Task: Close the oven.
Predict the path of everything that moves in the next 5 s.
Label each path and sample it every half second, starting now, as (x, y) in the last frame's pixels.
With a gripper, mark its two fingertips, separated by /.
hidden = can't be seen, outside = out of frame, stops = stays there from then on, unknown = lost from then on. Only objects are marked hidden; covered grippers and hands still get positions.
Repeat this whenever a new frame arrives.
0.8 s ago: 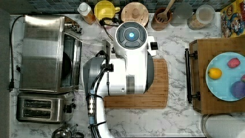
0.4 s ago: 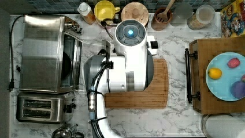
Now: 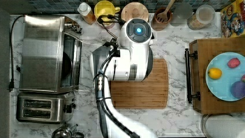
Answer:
glass toaster oven door: (94, 67) (94, 67) (94, 67) (94, 67) (94, 67) (94, 67) (94, 67) (94, 67) (93, 67) (91, 66) (87, 65)
gripper: (124, 51)/(121, 49) (119, 58)/(116, 57) (114, 67)/(112, 66) (112, 64)/(110, 64) (113, 66)/(111, 65) (110, 66)/(107, 66) (109, 66)/(107, 66) (109, 67)/(106, 66) (108, 66)/(106, 66) (104, 64)/(101, 64) (97, 62)/(94, 61)

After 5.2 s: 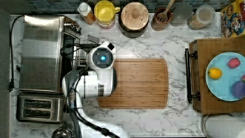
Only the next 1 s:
glass toaster oven door: (85, 64) (75, 63) (69, 63)
gripper: (94, 61)/(91, 61) (77, 61)/(74, 61) (56, 67)/(53, 68)

